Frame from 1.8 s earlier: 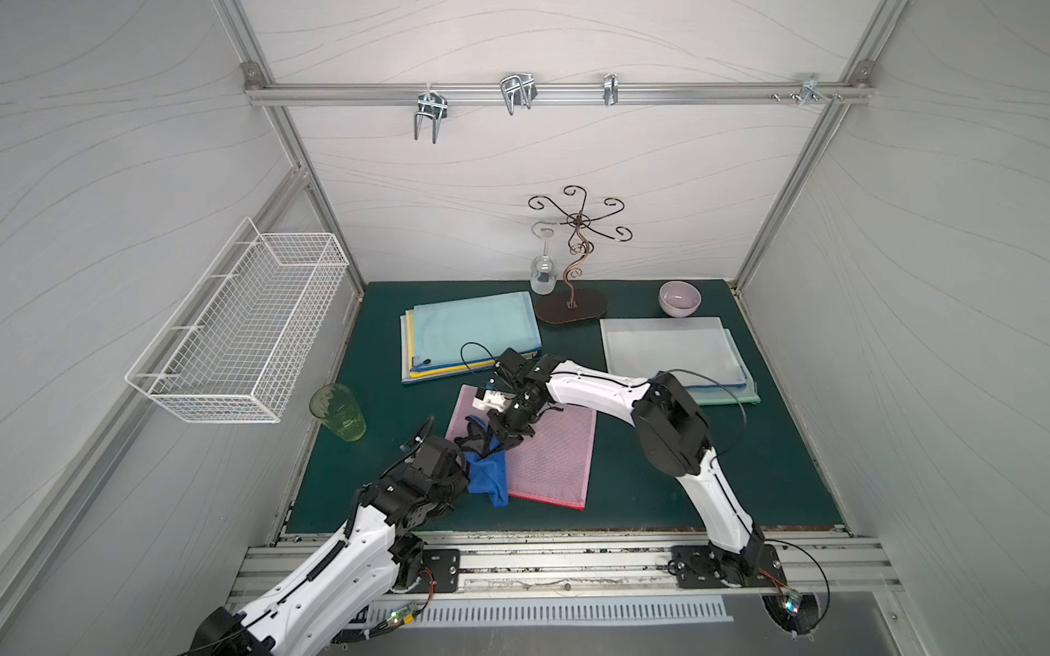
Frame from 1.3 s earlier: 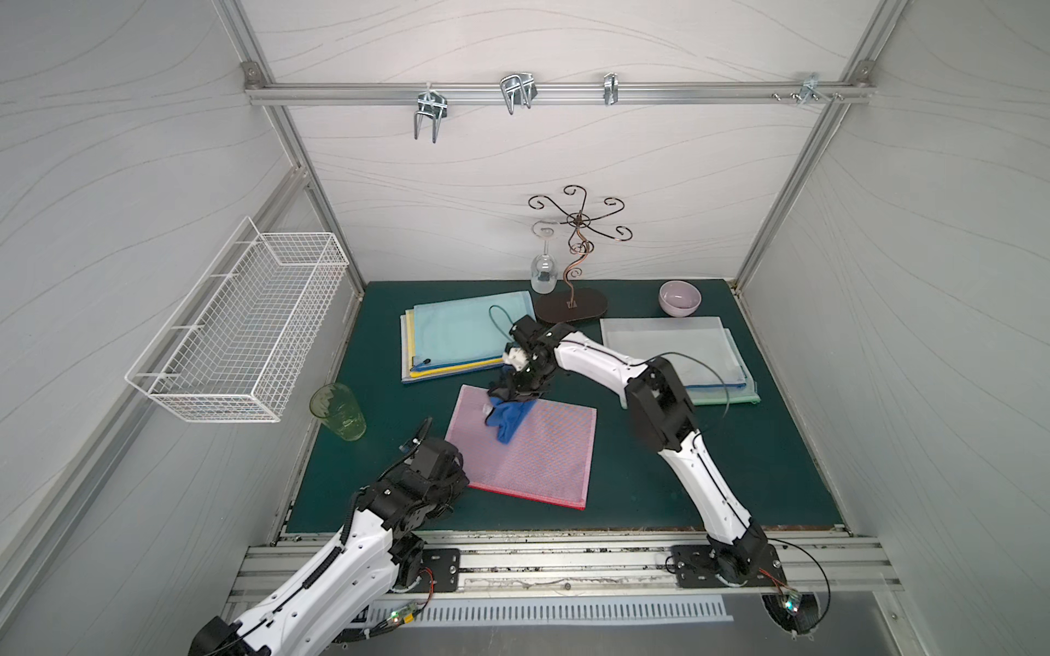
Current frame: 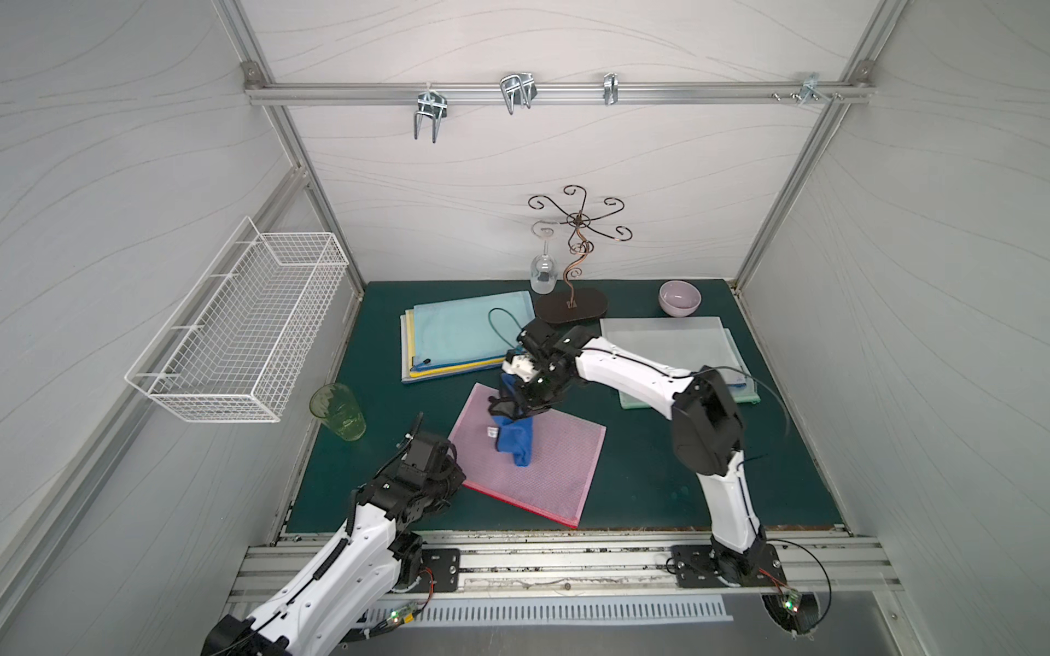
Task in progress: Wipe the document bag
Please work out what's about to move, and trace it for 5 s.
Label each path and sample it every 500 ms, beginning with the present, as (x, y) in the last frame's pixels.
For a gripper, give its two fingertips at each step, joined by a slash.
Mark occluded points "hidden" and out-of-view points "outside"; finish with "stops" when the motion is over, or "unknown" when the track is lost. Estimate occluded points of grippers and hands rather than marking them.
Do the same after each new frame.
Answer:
pink document bag: (525, 451) (527, 453) (520, 448) (470, 423) (401, 407) (496, 448) (519, 447) (530, 446) stops
blue cloth: (514, 433) (523, 438) (541, 468) (604, 455) (598, 442) (620, 430) (615, 420) (566, 419) (517, 435) (563, 451) (608, 467)
robot's left gripper: (458, 478)/(458, 478) (459, 472)/(459, 472) (457, 469)/(457, 469) (425, 407)/(425, 406) (401, 373)/(401, 373) (565, 421)/(565, 421) (575, 439)/(590, 450) (491, 450)/(491, 450) stops
robot's right gripper: (513, 418)/(514, 417) (530, 425)/(531, 424) (521, 463)/(522, 463) (612, 428)/(613, 428) (599, 427)/(601, 427) (627, 411)/(629, 411) (636, 409)/(638, 409) (559, 404)/(561, 404) (492, 430)/(493, 430) (601, 433)/(603, 433) (542, 408)/(543, 408)

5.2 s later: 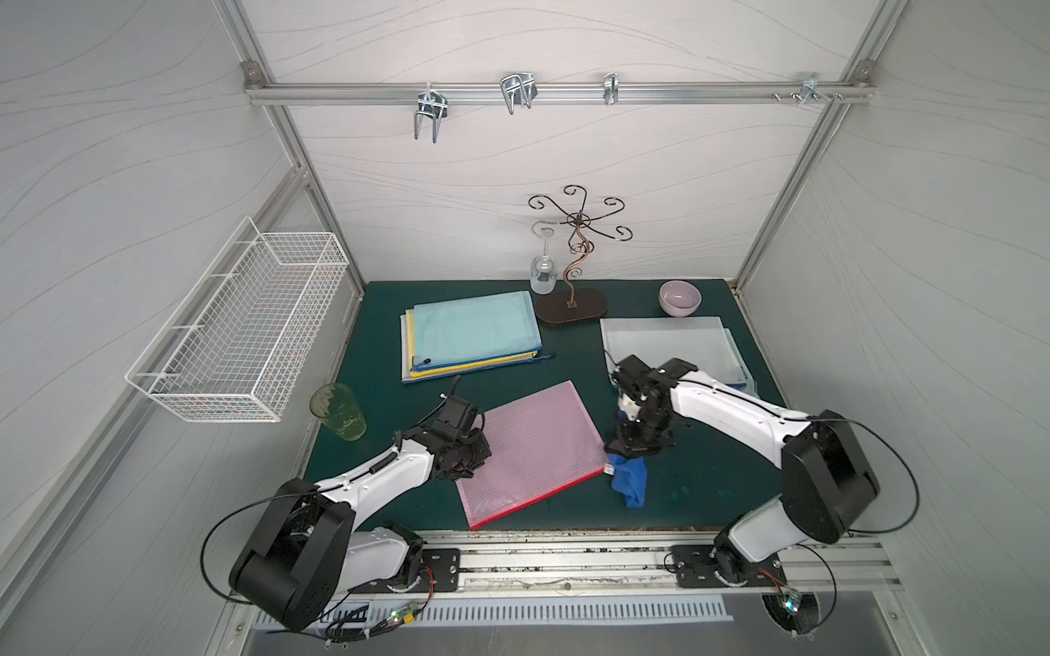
blue cloth: (627, 474) (652, 481) (668, 476) (668, 459) (665, 453) stops
robot's left gripper: (482, 456)/(482, 456) (483, 456)/(483, 456) (482, 456)/(482, 456) (481, 456)/(481, 456) (486, 448)/(486, 448) (570, 429)/(572, 429) (637, 447)/(642, 448) (634, 460)/(639, 461) (614, 433)/(625, 435) (545, 451)/(555, 449) (538, 449)/(547, 447)
robot's right gripper: (543, 430)/(545, 430) (627, 430)/(628, 429) (670, 468)/(672, 468) (666, 434)/(709, 452) (651, 447)/(695, 459) (628, 437)/(666, 454) (637, 430)/(672, 451) (654, 415)/(689, 440) (646, 410)/(671, 424) (584, 423)/(605, 428) (565, 425)/(581, 429)

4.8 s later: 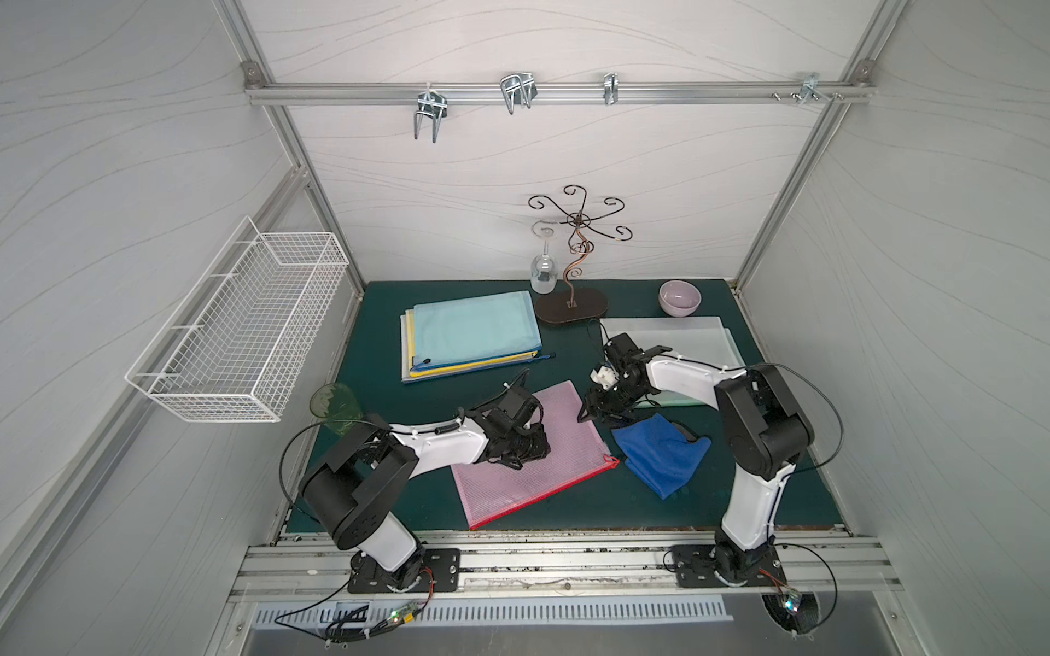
pink document bag: (527, 453) (522, 448) (537, 417) (618, 358) (661, 355) (678, 358) (671, 358) stops
robot's left gripper: (538, 450)/(548, 448) (538, 449)/(547, 446) (513, 425)/(524, 421) (499, 424)/(510, 420) (491, 420)/(502, 416) (490, 409)/(501, 405) (491, 410)/(503, 405) (459, 396)/(476, 384) (423, 368)/(435, 353) stops
robot's right gripper: (578, 421)/(597, 426) (566, 431)/(570, 433) (573, 382)/(573, 382) (659, 340)/(659, 340) (706, 341)/(706, 341) (725, 347)/(725, 347) (704, 352)/(739, 345) (664, 325)/(700, 325) (580, 357)/(611, 358) stops

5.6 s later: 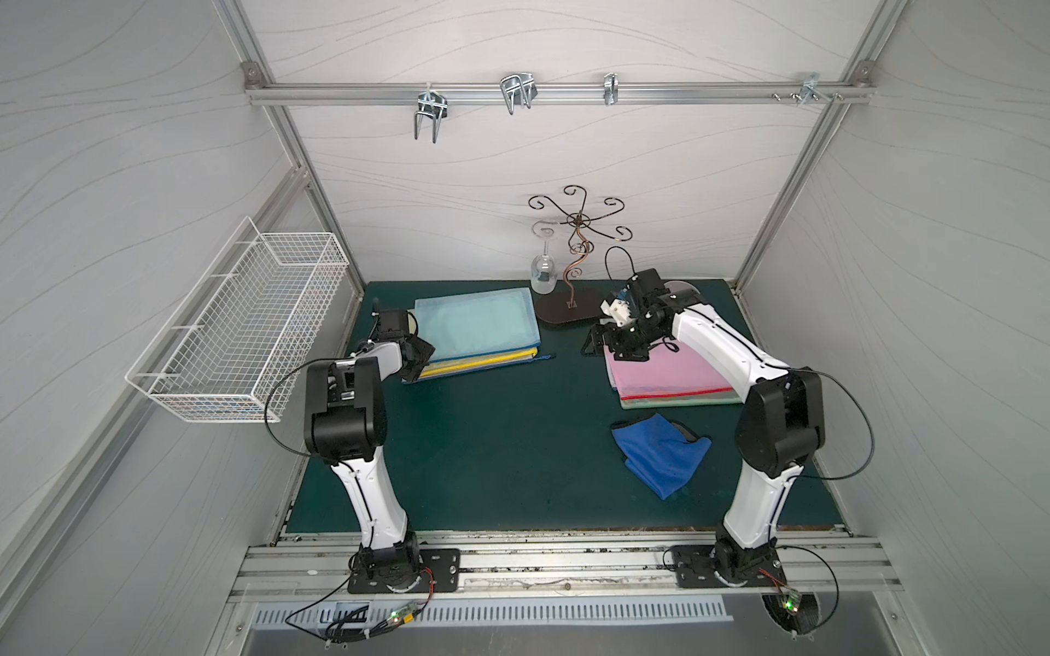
light blue document bag: (476, 325) (479, 320) (480, 319) (481, 316) (479, 316) (477, 331) (486, 361) (502, 396) (518, 430) (525, 448) (525, 449)
blue cloth: (661, 453) (661, 453) (661, 453) (661, 453) (661, 453) (661, 453) (661, 453) (661, 453) (661, 454) (658, 460) (580, 450)
robot's left gripper: (420, 367)/(429, 352) (426, 364)/(434, 348) (430, 361)/(437, 345) (434, 348)/(439, 337) (438, 348)/(438, 348) (433, 353)/(433, 353) (453, 396)/(453, 396) (463, 452)/(463, 452) (461, 473)/(461, 473) stops
robot's right gripper: (584, 353)/(614, 356) (583, 354)/(614, 358) (582, 355)/(612, 358) (581, 351)/(611, 355) (580, 353)/(611, 356) (579, 364)/(609, 366) (592, 398)/(627, 399) (619, 422)/(659, 422) (642, 438)/(684, 438) (639, 448)/(664, 450) (588, 410)/(591, 410)

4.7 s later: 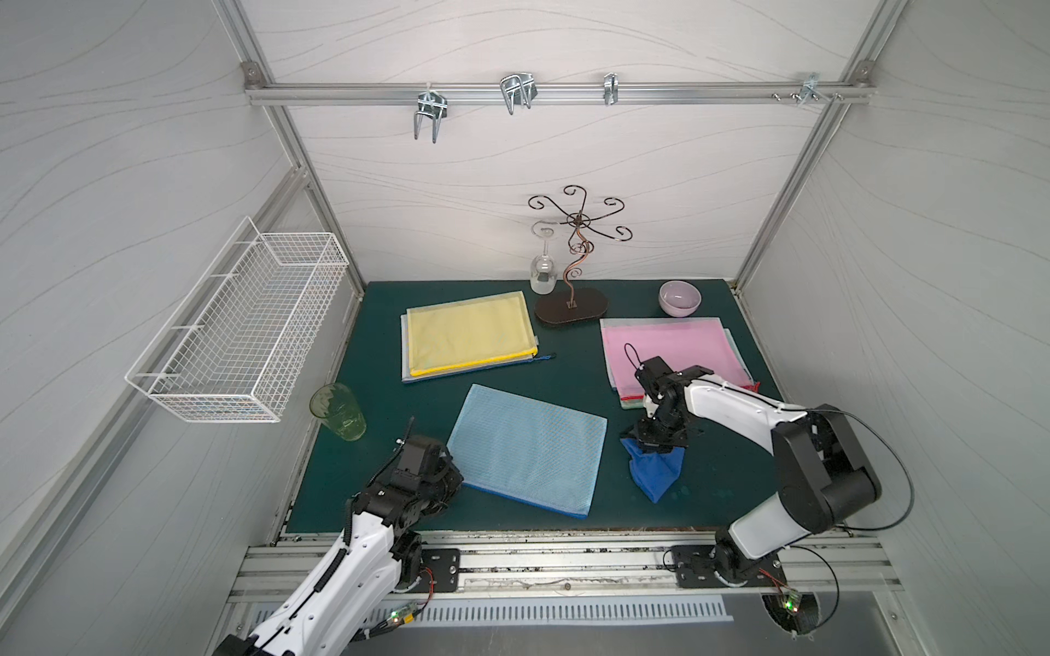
light blue document bag: (525, 449) (525, 449) (525, 449) (525, 449) (525, 449) (525, 449) (504, 445) (412, 388) (452, 434) (505, 461) (532, 462)
blue cloth: (655, 464) (515, 438) (553, 421) (569, 442) (550, 458) (513, 449) (564, 431) (596, 434) (615, 424) (625, 423) (635, 418)
robot's left gripper: (460, 480)/(460, 480) (461, 479)/(461, 479) (461, 478)/(461, 478) (461, 479)/(461, 478) (460, 478)/(460, 478) (458, 475)/(459, 475) (445, 449)/(446, 449) (381, 369)/(381, 369) (503, 413)/(503, 413) (571, 458)/(571, 458) (590, 466)/(597, 473)
robot's right gripper: (646, 450)/(647, 450) (509, 430)/(511, 429) (513, 430)/(515, 429) (526, 456)/(528, 455) (614, 431)/(617, 430) (495, 438)/(497, 438) (568, 407)/(570, 406) (595, 421)/(597, 421) (615, 410)/(617, 410) (622, 405)/(625, 406) (632, 399)/(635, 399)

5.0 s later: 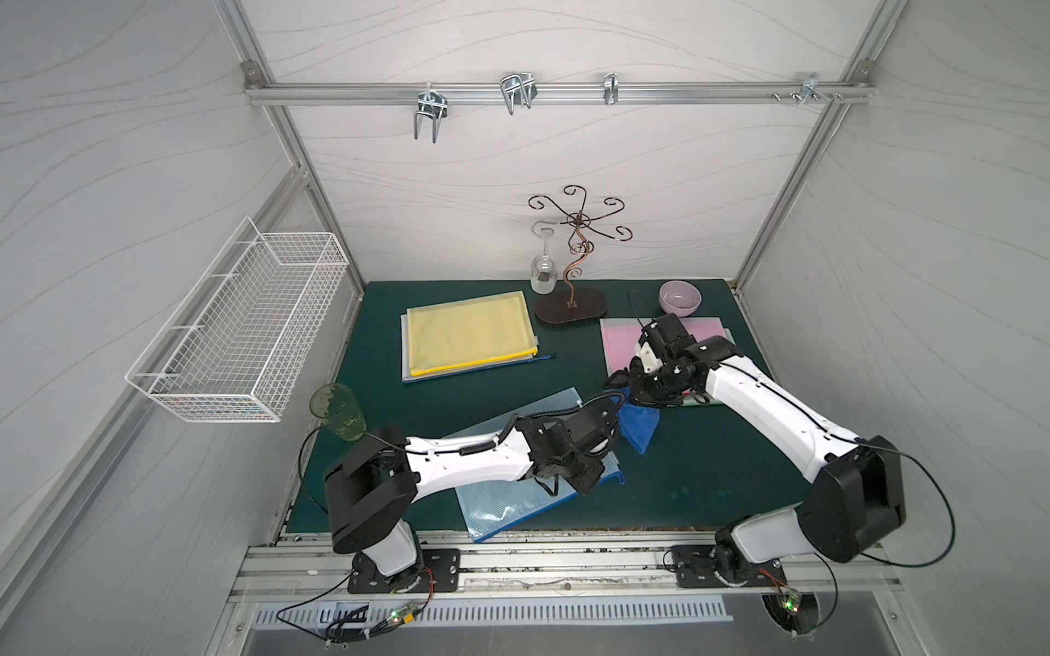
blue cloth: (635, 418) (592, 421) (506, 461) (516, 458) (550, 444) (580, 448) (569, 437) (591, 447) (646, 465) (668, 471) (658, 469)
robot's left gripper: (590, 466)/(597, 473) (542, 446)/(542, 446) (472, 486)/(472, 486) (474, 480)/(474, 480) (485, 467)/(485, 467) (484, 468)/(484, 468) (483, 467)/(483, 467) (478, 470)/(478, 470) (479, 466)/(479, 466) (479, 463)/(479, 463) (491, 445)/(491, 445)
robot's right gripper: (632, 399)/(635, 399) (585, 406)/(588, 406) (482, 449)/(484, 448) (501, 452)/(503, 452) (541, 437)/(543, 436) (549, 466)/(551, 466) (548, 424)/(550, 423) (591, 434)/(594, 435) (668, 462)/(673, 464) (657, 448)/(697, 468) (648, 445)/(688, 463)

